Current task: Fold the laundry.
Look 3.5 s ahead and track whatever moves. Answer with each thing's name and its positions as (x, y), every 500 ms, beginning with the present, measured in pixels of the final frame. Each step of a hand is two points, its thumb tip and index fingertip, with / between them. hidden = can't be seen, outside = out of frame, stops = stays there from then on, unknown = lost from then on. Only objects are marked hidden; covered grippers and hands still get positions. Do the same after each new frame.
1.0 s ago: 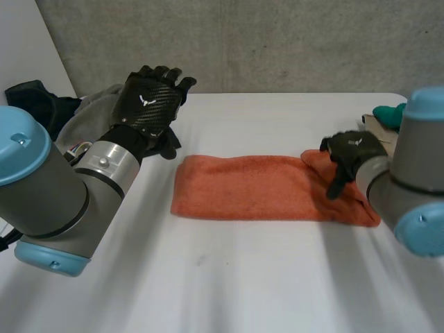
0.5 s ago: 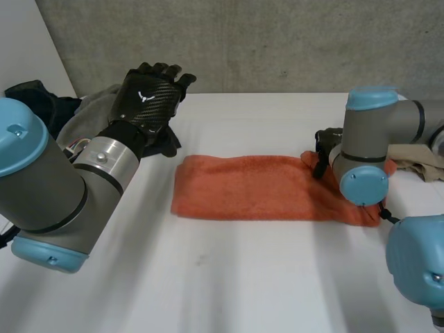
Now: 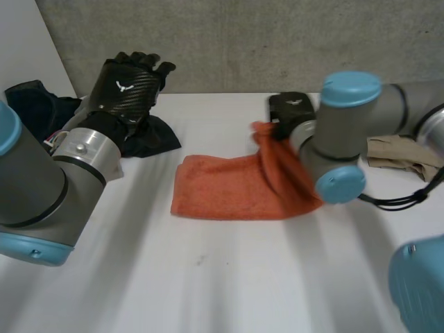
orange towel: (251, 182) (233, 186) (258, 181) (267, 184) (287, 187) (301, 191) (263, 193) (240, 194)
left black robot hand: (153, 144)/(173, 67) (147, 146)/(164, 70) (155, 148)/(174, 73) (154, 155)/(173, 81) (155, 158)/(174, 84) (156, 156)/(175, 81) (153, 143)/(178, 69) (152, 135)/(180, 62)
right black robot hand: (276, 137)/(272, 123) (246, 170)/(235, 136) (333, 165)/(330, 123) (360, 198)/(348, 163) outside outside outside (271, 200)/(238, 145)

